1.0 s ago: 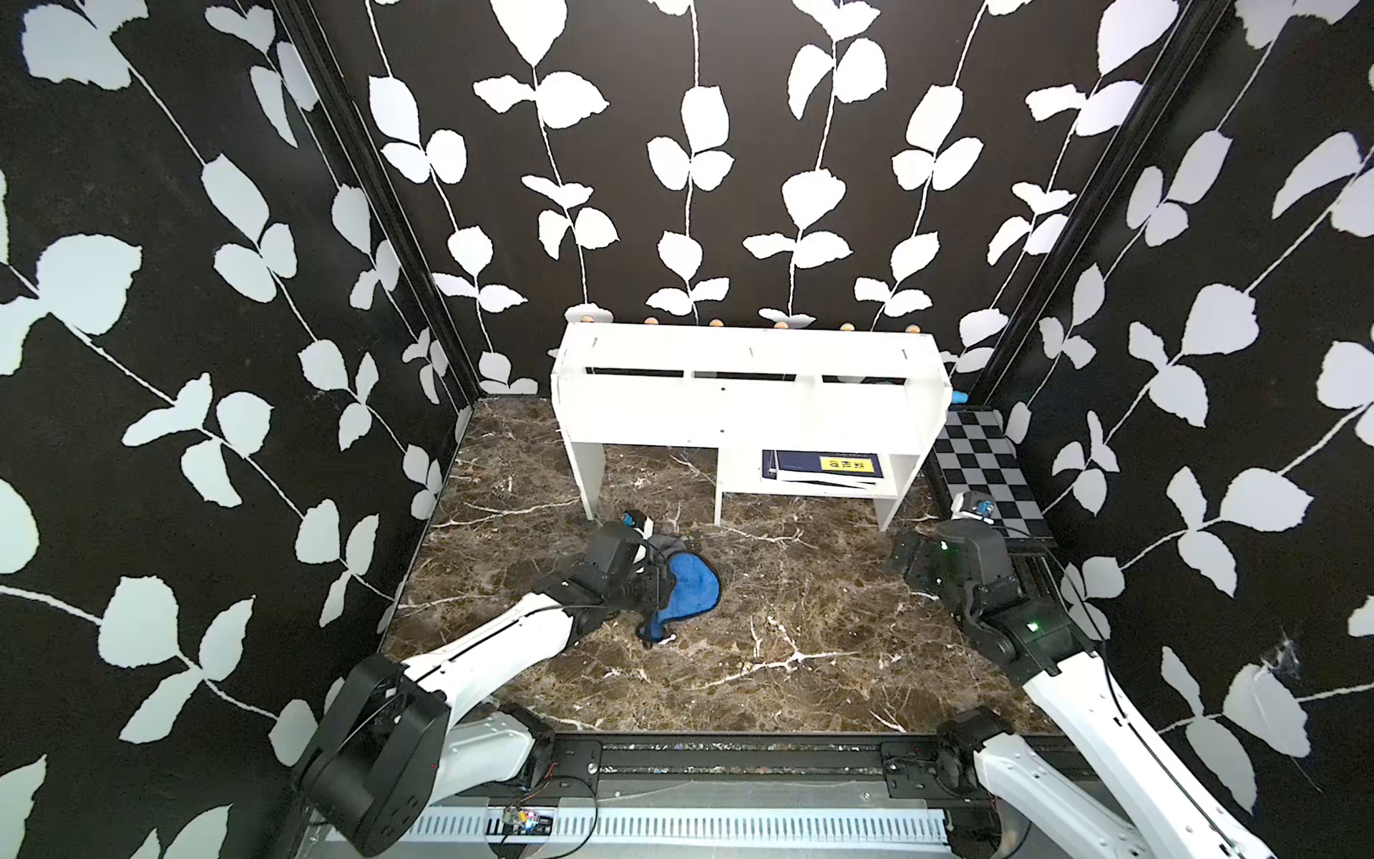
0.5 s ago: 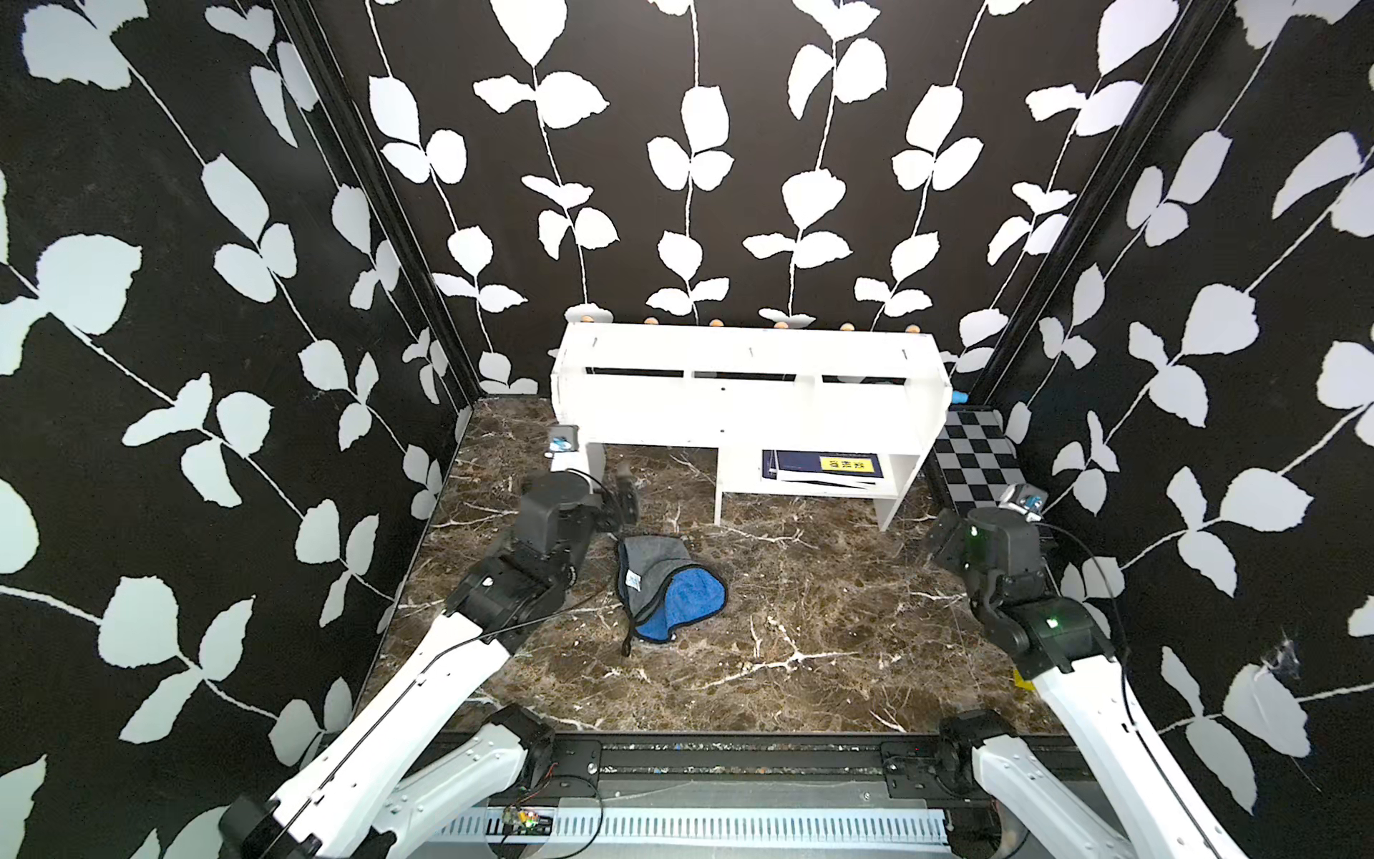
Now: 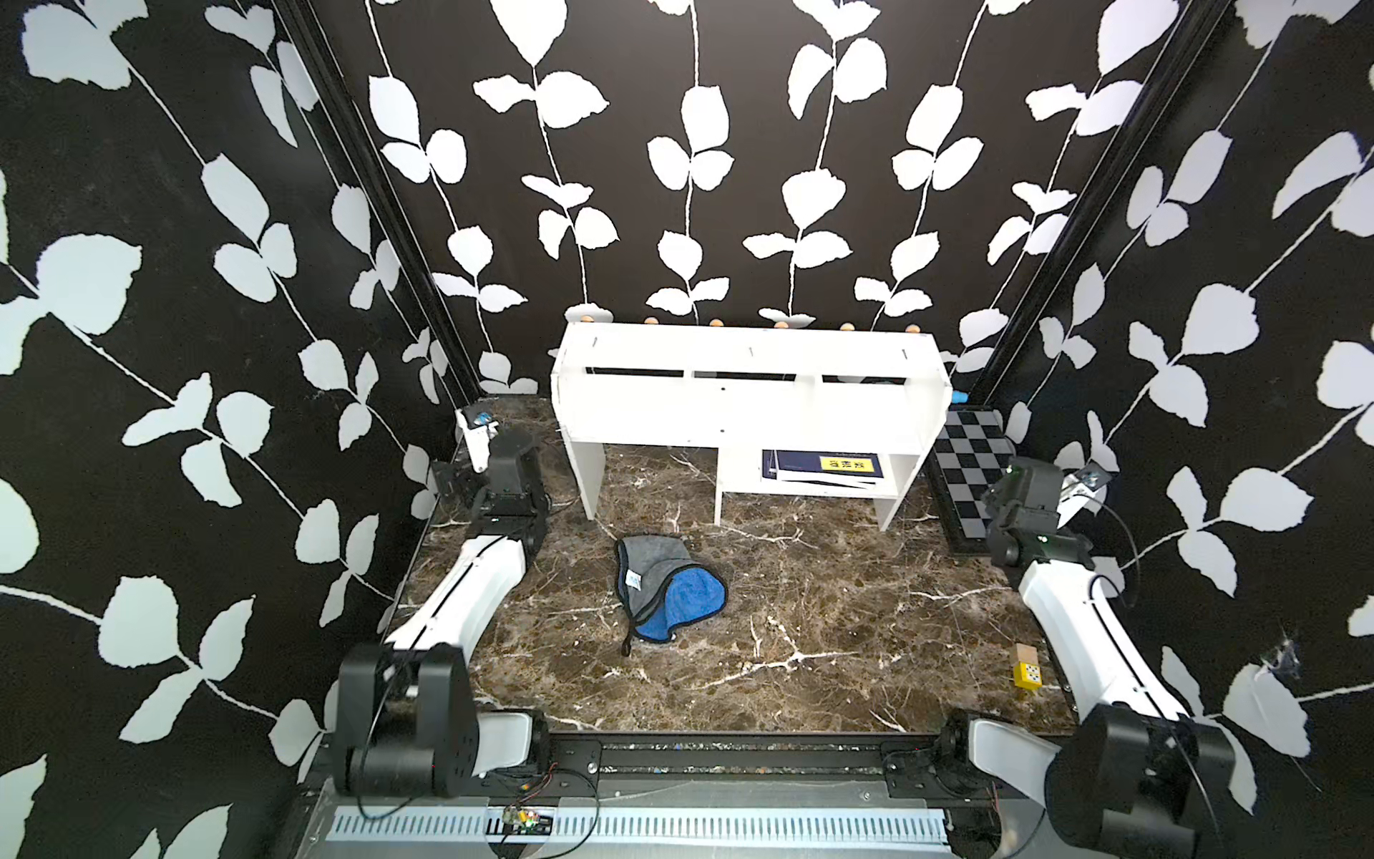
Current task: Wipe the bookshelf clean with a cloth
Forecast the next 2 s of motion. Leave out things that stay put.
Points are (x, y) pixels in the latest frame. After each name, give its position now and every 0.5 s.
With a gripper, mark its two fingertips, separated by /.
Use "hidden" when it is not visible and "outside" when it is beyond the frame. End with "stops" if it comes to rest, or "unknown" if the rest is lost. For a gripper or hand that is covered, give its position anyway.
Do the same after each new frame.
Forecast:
robot's left gripper: (436, 464)/(491, 441) (465, 488)/(517, 480) (477, 494)/(530, 483) (511, 518)/(562, 512) (522, 512)/(573, 510)
robot's right gripper: (1019, 487)/(1065, 534) (979, 508)/(1034, 534) (943, 503)/(1000, 520) (934, 499)/(990, 513) (898, 517)/(951, 524)

